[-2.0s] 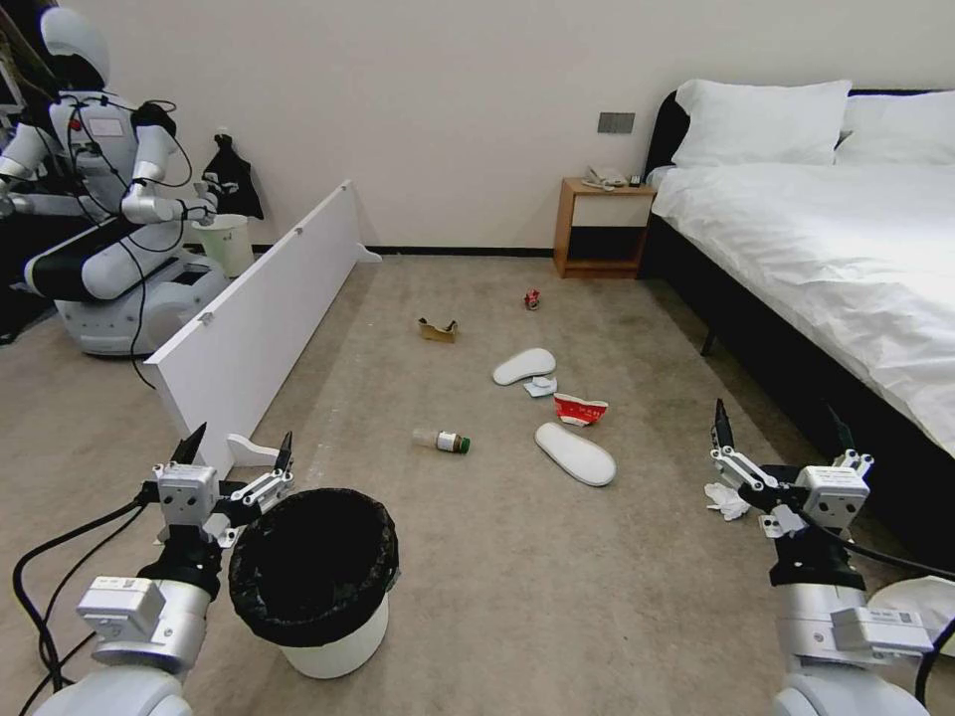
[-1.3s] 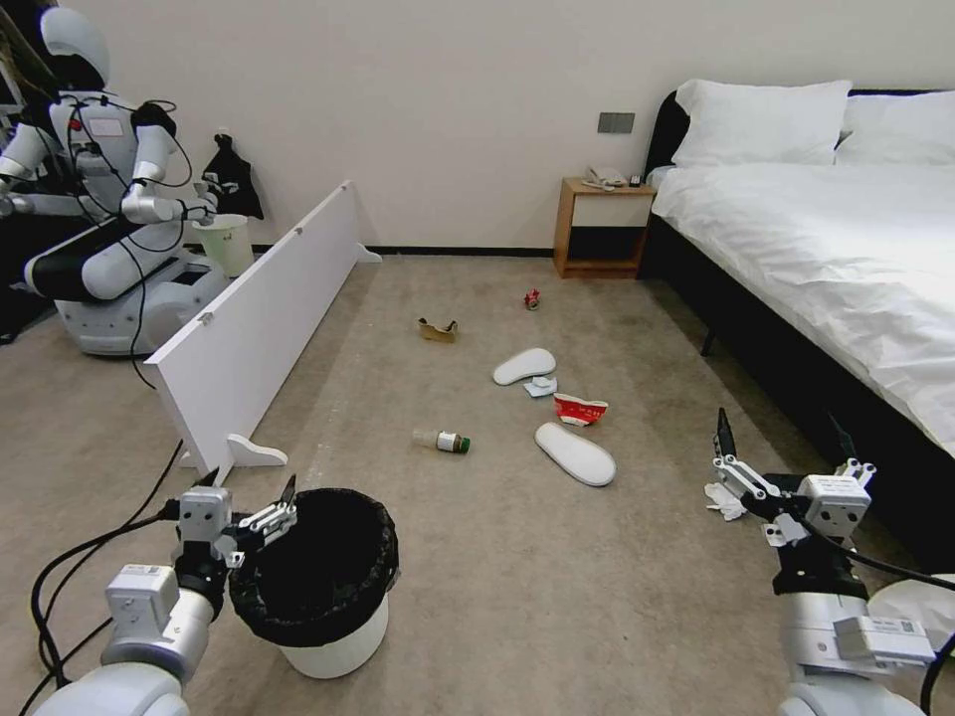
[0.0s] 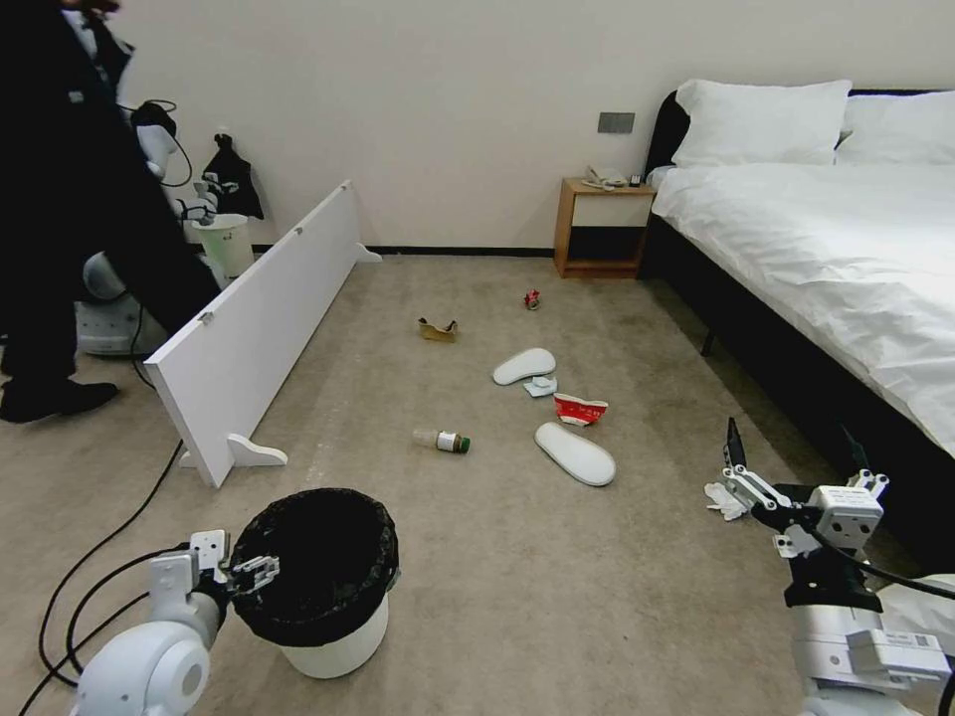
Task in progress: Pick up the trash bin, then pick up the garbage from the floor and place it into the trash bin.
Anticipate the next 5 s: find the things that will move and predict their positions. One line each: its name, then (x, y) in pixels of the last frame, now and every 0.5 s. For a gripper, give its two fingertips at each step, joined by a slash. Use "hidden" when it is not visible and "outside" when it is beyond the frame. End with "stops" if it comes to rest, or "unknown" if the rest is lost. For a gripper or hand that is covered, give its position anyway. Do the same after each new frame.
white trash bin with black liner: (315, 580) (315, 580) (316, 580) (324, 579) (328, 579) (307, 555) (298, 537) (285, 576) (283, 581) (288, 579) (293, 579)
crumpled white tissue: (728, 501) (728, 501) (728, 501) (728, 501) (728, 501) (728, 501) (728, 501) (728, 501) (729, 502) (734, 509) (739, 519)
robot's left gripper: (201, 563)/(271, 553) (231, 554)/(294, 543) (226, 564)/(274, 555) (252, 566)/(261, 565) (257, 565)/(261, 565) (230, 537)/(233, 536) (213, 514)/(215, 514) (196, 558)/(198, 557) (196, 559)/(199, 558) (203, 557)/(206, 557) (206, 556)/(208, 555)
robot's right gripper: (837, 430)/(732, 426) (839, 430)/(735, 426) (844, 429)/(738, 425) (852, 428)/(745, 424) (858, 432)/(750, 428) (875, 483)/(769, 472) (873, 526)/(769, 518) (845, 550)/(749, 546) (828, 545)/(735, 543) stops

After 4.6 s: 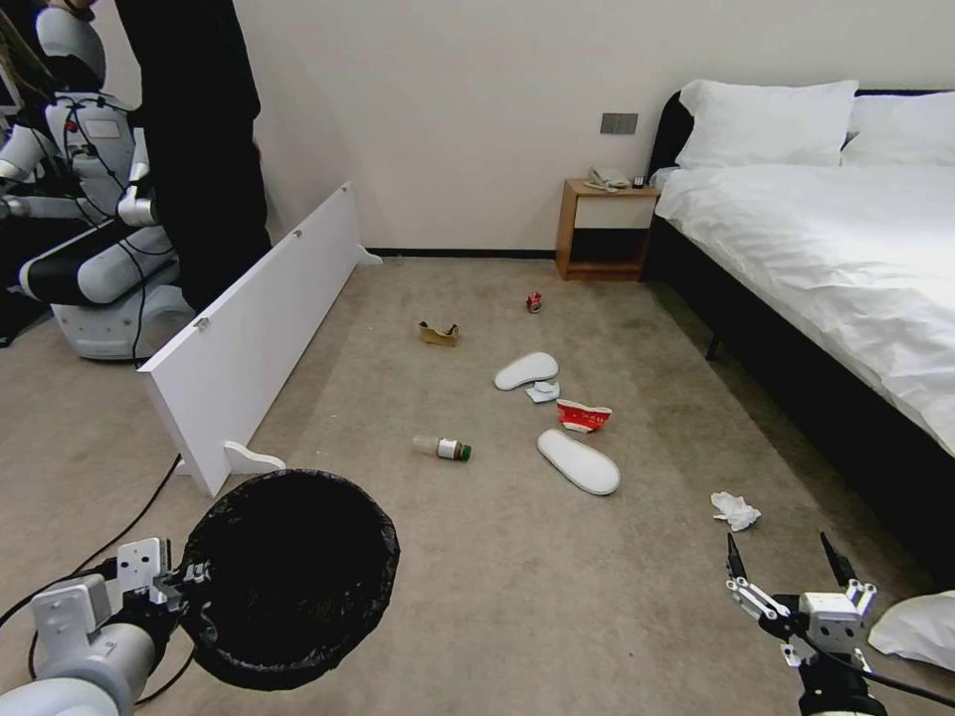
crumpled white tissue: (736, 510) (741, 522) (753, 539) (764, 560) (779, 586) (799, 616) (818, 644) (833, 667) stops
white slipper: (579, 462) (580, 472) (586, 485) (589, 502) (596, 522) (604, 546) (611, 567) (616, 583) stops
robot's right gripper: (825, 543)/(732, 542) (824, 542)/(731, 541) (824, 541)/(731, 540) (823, 541)/(730, 540) (823, 539)/(730, 539) (824, 538)/(731, 538) (824, 538)/(731, 537) (878, 543)/(776, 539) outside/(876, 584) outside/(952, 693) outside

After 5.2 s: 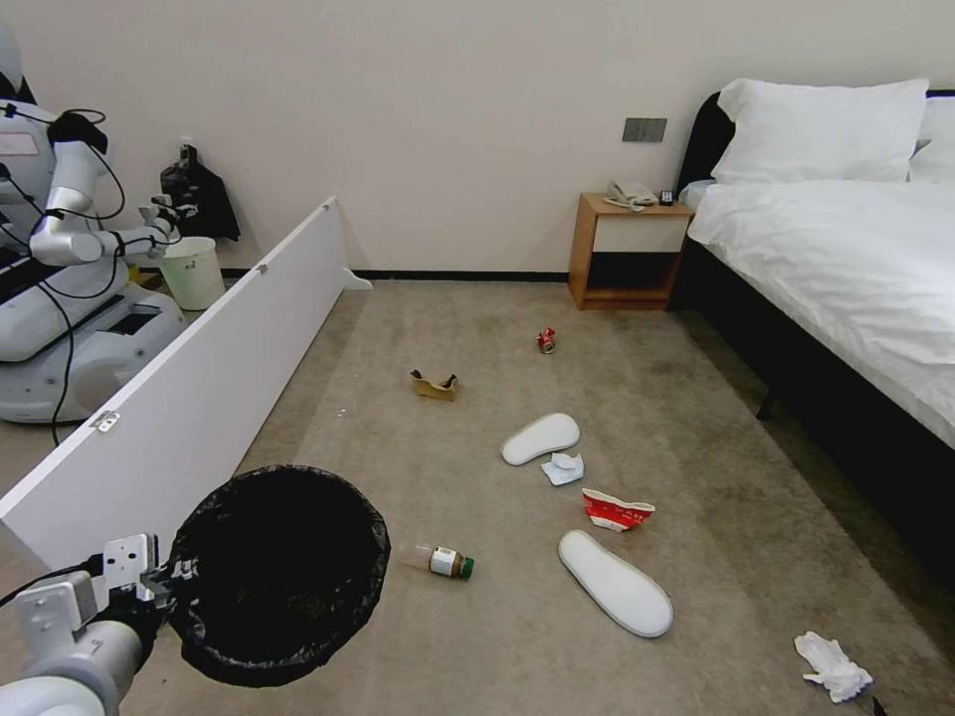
white trash bin with black liner: (279, 576) (278, 577) (276, 577) (275, 577) (274, 578) (273, 579) (272, 580) (272, 581) (276, 581) (289, 580) (298, 580)
crumpled white tissue: (833, 667) (833, 667) (833, 667) (833, 667) (833, 667) (832, 666) (829, 663) (827, 660) (837, 647) (852, 557) (755, 439)
robot's left gripper: (192, 553)/(195, 553) (191, 553)/(194, 552) (188, 555)/(191, 554) (187, 555)/(189, 555) (186, 556)/(189, 555) (184, 557)/(186, 556) (182, 558)/(184, 558) (182, 559)/(184, 559) (185, 559)/(187, 558) (204, 555)/(206, 554) (220, 557)/(222, 556)
robot's right gripper: outside/(891, 714) outside/(856, 705) outside/(830, 704) (881, 705)/(808, 685) (880, 690)/(808, 668) (882, 694)/(811, 670) (866, 691)/(807, 670) (850, 684)/(831, 677) (849, 679)/(849, 678) (909, 596)/(908, 596) (788, 387)/(787, 387)

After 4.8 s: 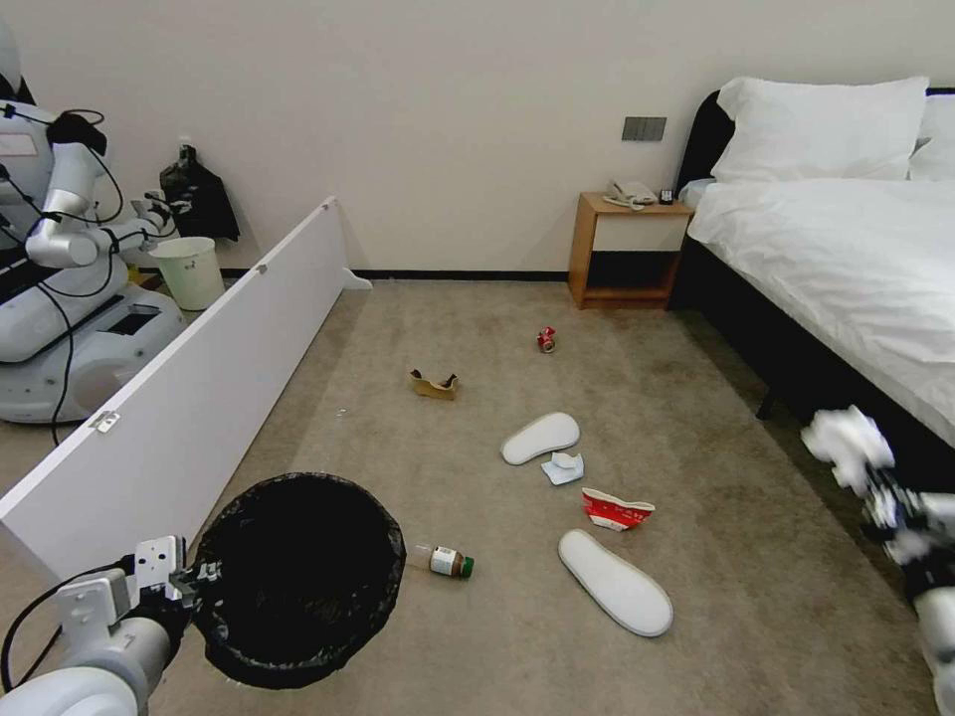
crumpled white tissue: (848, 446) (616, 428) (385, 410) (225, 454) (265, 510) (281, 520) (297, 565) (315, 621) (319, 636) (313, 624) (297, 621)
robot's right gripper: (861, 450)/(860, 450) (634, 340)/(634, 340) (388, 347)/(387, 347) (262, 436)/(261, 436) (284, 526)/(283, 526) (311, 526)/(311, 526) (317, 541)/(291, 558) (331, 539)/(270, 581) (460, 414)/(404, 432) (698, 424)/(638, 422) (805, 527)/(732, 519)

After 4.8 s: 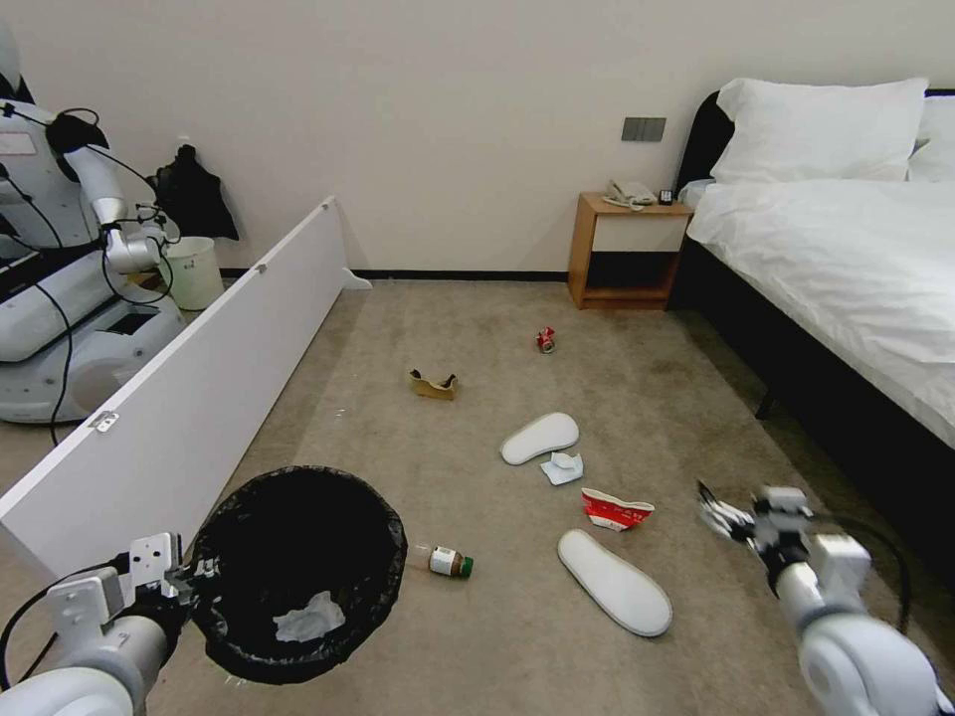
white trash bin with black liner: (297, 574) (267, 582) (238, 579) (234, 578) (235, 576) (231, 576) (223, 576) (212, 576) (211, 575) (216, 575) (223, 578)
crumpled white tissue: (309, 618) (279, 625) (257, 624) (255, 622) (256, 621) (253, 621) (246, 620) (238, 620) (236, 620) (240, 618) (247, 622)
white slipper: (616, 583) (616, 583) (616, 588) (622, 608) (626, 626) (627, 632) (627, 632) (626, 633) (627, 633) (630, 633) (645, 582)
robot's left gripper: (215, 553)/(217, 553) (180, 566)/(182, 565) (146, 570)/(148, 569) (148, 568)/(150, 568) (149, 567)/(152, 566) (145, 567)/(147, 567) (133, 569)/(135, 568) (120, 572)/(122, 571) (112, 574)/(115, 573) (120, 566)/(121, 565) (135, 568)/(137, 567)
robot's right gripper: (768, 488)/(700, 485) (810, 566)/(736, 557) (791, 583)/(720, 576) (790, 583)/(719, 576) (790, 583)/(720, 576) (745, 594)/(688, 591) (691, 617)/(642, 617) (672, 646)/(625, 645) (672, 643)/(639, 642) (649, 648)/(641, 648) (664, 624)/(661, 624)

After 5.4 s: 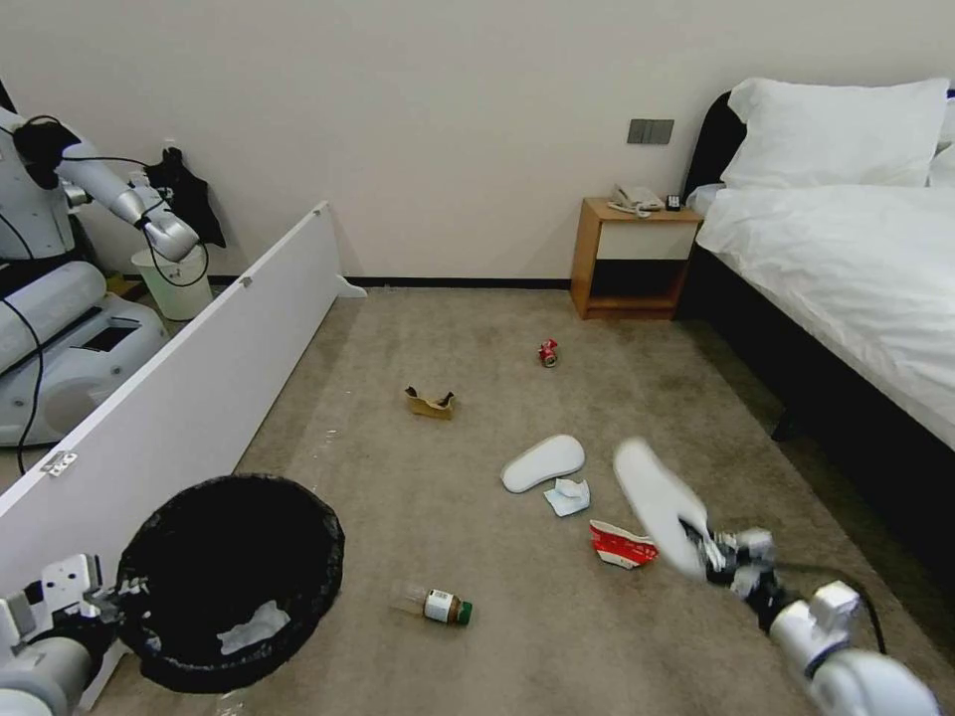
white trash bin with black liner: (230, 583) (249, 585) (262, 583) (268, 580) (275, 580) (282, 580) (283, 578) (281, 576) stops
crumpled white tissue: (254, 628) (268, 631) (279, 627) (284, 624) (292, 622) (301, 621) (304, 620) (303, 618) (298, 616) stops
white slipper: (664, 509) (554, 398) (443, 330) (349, 346) (269, 373) (239, 431) (237, 467) (251, 484) (256, 507) (248, 531) (245, 544)
robot's left gripper: (139, 573)/(142, 572) (159, 572)/(161, 571) (174, 567)/(175, 566) (178, 565)/(180, 564) (188, 563)/(190, 563) (196, 562)/(198, 562) (199, 561)/(201, 560) (193, 560)/(195, 559) stops
robot's right gripper: (687, 533)/(684, 534) (622, 419)/(620, 422) (491, 342)/(490, 345) (391, 376)/(390, 379) (334, 408)/(331, 410) (303, 459)/(301, 461) (295, 503)/(294, 506) (303, 516)/(301, 519) (309, 526)/(307, 530) (302, 552)/(300, 556) (306, 556)/(304, 560)

